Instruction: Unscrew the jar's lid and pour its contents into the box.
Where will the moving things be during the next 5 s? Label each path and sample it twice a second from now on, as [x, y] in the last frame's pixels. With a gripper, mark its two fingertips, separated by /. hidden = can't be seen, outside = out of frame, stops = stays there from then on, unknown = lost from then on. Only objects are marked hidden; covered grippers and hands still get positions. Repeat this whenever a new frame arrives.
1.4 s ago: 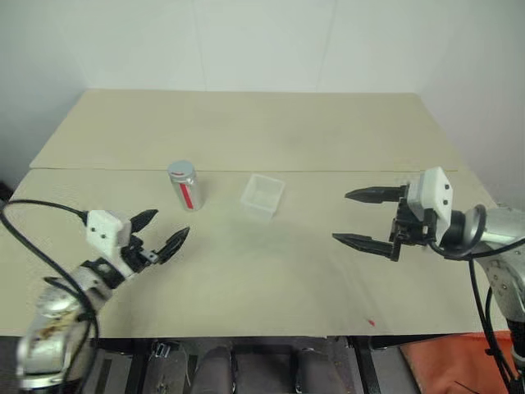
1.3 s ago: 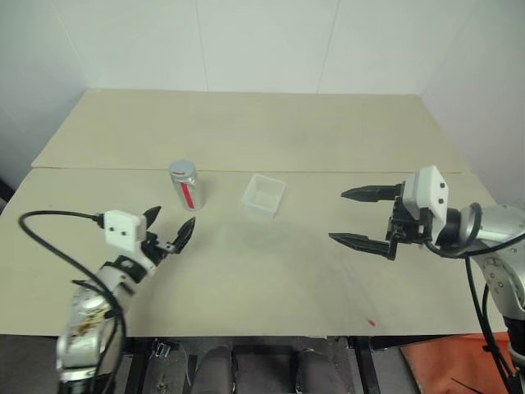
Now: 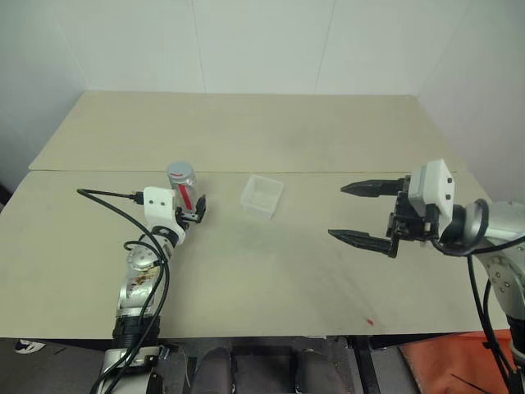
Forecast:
silver jar with red stripe: [185, 190] [187, 191] [188, 192] [199, 195] [224, 202] [234, 200] [235, 208] [236, 218] [237, 228] [219, 212] [225, 192]
gray lid with red mark: [180, 171] [182, 172] [184, 173] [196, 174] [221, 175] [231, 172] [232, 181] [234, 191] [236, 202] [215, 184] [222, 167]
left gripper: [169, 191]/[205, 195] [172, 189]/[205, 192] [175, 186]/[206, 189] [192, 185]/[218, 197] [235, 190]/[244, 219] [244, 189]/[253, 218] [248, 198]/[254, 229] [252, 210]/[255, 242] [256, 222]/[255, 256] [241, 199]/[240, 231] [233, 179]/[248, 204]
right gripper: [340, 190]/[327, 231] [339, 191]/[326, 232] [338, 191]/[325, 233] [323, 180]/[308, 221] [255, 127]/[234, 166] [232, 149]/[212, 186] [227, 163]/[217, 200] [223, 175]/[228, 214] [219, 187]/[238, 227] [240, 156]/[238, 196] [242, 144]/[216, 176]

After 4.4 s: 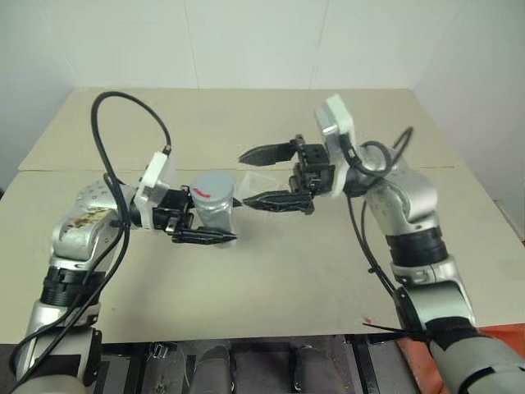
silver jar with red stripe: [217, 217] [225, 192] [227, 191] [227, 191] [232, 212] [236, 224] [236, 223] [216, 201] [224, 184] [231, 173] [231, 172]
gray lid with red mark: [213, 188] [221, 167] [225, 167] [225, 167] [231, 185] [239, 195] [238, 194] [213, 173] [222, 158] [229, 149] [229, 148]
left gripper: [243, 204]/[238, 237] [232, 179]/[248, 204] [235, 178]/[250, 204] [234, 177]/[249, 203] [248, 199]/[251, 230] [254, 213]/[255, 247] [255, 213]/[256, 246] [227, 187]/[238, 217] [224, 171]/[245, 194] [224, 161]/[249, 181] [225, 161]/[250, 181]
right gripper: [239, 159]/[242, 201] [245, 144]/[221, 176] [230, 143]/[199, 172] [224, 151]/[202, 174] [221, 168]/[212, 199] [217, 180]/[231, 216] [202, 191]/[221, 238] [244, 153]/[236, 190] [247, 139]/[224, 169] [241, 134]/[208, 157] [234, 135]/[210, 154]

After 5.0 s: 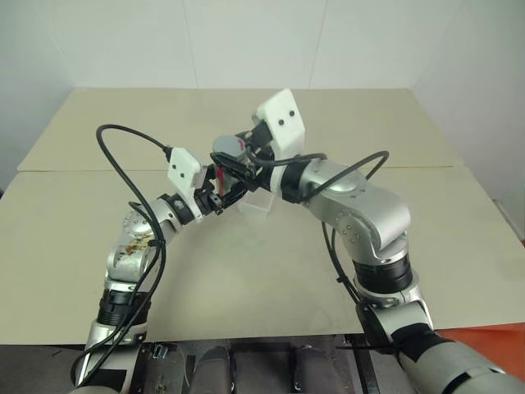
silver jar with red stripe: [231, 172] [229, 195] [242, 220] [239, 216] [222, 178] [230, 167] stops
gray lid with red mark: [229, 148] [225, 166] [242, 191] [235, 185] [220, 151] [227, 141] [229, 141] [226, 141] [223, 141] [225, 142] [226, 143]
left gripper: [225, 161]/[250, 181] [233, 179]/[252, 204] [258, 206]/[264, 240] [254, 202]/[262, 236] [222, 163]/[246, 183] [222, 155]/[250, 172] stops
right gripper: [234, 135]/[210, 154] [224, 150]/[207, 177] [228, 172]/[233, 213] [226, 176]/[235, 225] [253, 130]/[234, 165] [242, 126]/[212, 153] [242, 126]/[209, 148] [244, 128]/[211, 151] stops

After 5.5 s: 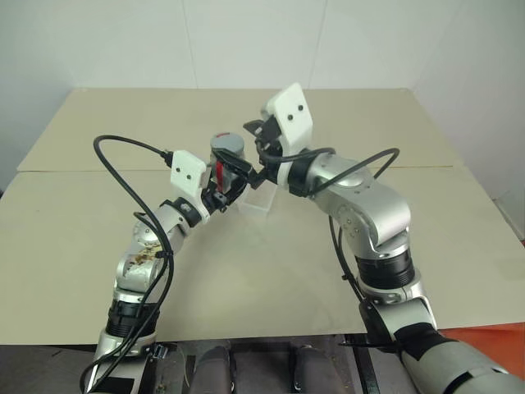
right gripper: [243, 125]/[212, 150] [244, 126]/[214, 152] [257, 130]/[226, 155] [239, 125]/[209, 153] [241, 124]/[211, 152] [243, 124]/[213, 150] [246, 124]/[216, 149] [251, 127]/[220, 153] [261, 130]/[231, 156] [272, 128]/[242, 154] [245, 123]/[215, 150]

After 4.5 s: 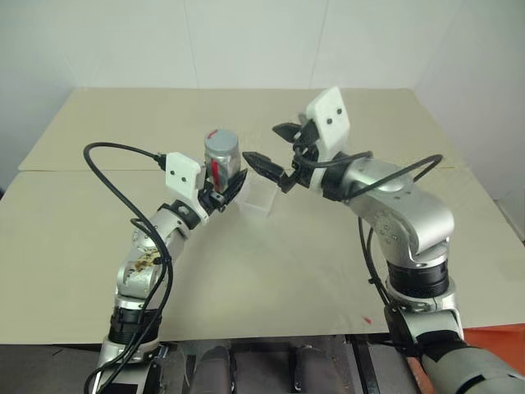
silver jar with red stripe: [224, 165] [232, 170] [233, 171] [233, 171] [233, 171] [228, 169] [226, 172] [228, 188] [234, 192] stops
gray lid with red mark: [221, 141] [231, 144] [232, 145] [233, 146] [232, 147] [226, 145] [224, 147] [225, 160] [231, 165] stops
left gripper: [218, 154]/[248, 168] [225, 159]/[254, 176] [225, 159]/[254, 176] [225, 160]/[254, 176] [225, 160]/[253, 177] [221, 158]/[249, 174] [222, 159]/[250, 176] [230, 174]/[252, 196] [238, 179]/[257, 204] stops
right gripper: [272, 128]/[242, 154] [245, 123]/[215, 150] [240, 121]/[208, 145] [246, 122]/[214, 148] [252, 124]/[220, 153] [260, 127]/[230, 155] [269, 128]/[240, 155] [253, 134]/[233, 164] [230, 147]/[213, 182] [227, 150]/[211, 180] [222, 153]/[210, 178]

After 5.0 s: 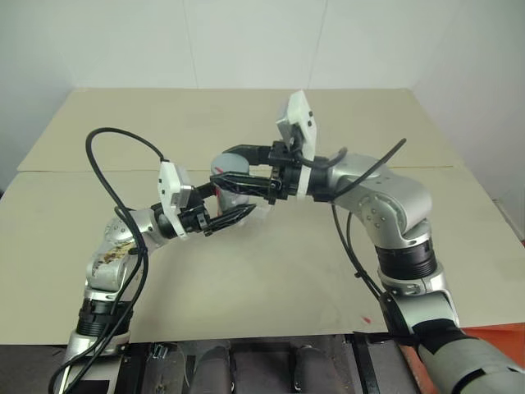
silver jar with red stripe: [233, 194] [233, 215] [214, 181] [223, 160] [237, 146] [246, 141] [246, 137] [228, 144] [209, 179] [196, 193] [191, 199]
gray lid with red mark: [230, 167] [247, 149] [307, 183] [319, 198] [324, 207] [326, 210] [326, 210] [325, 210] [321, 209] stops
left gripper: [236, 181]/[256, 205] [237, 204]/[253, 228] [214, 169]/[237, 192] [225, 153]/[243, 159] [241, 143]/[250, 128] [252, 150]/[262, 129] [250, 140]/[259, 119] [229, 145]/[238, 131] [203, 171]/[228, 181] [188, 184]/[216, 195] [181, 196]/[217, 207]
right gripper: [222, 153]/[210, 178] [239, 134]/[226, 160] [308, 175]/[290, 183] [315, 175]/[300, 192] [313, 169]/[298, 193] [311, 165]/[297, 192] [312, 164]/[296, 190] [313, 165]/[297, 191] [315, 171]/[301, 198] stops

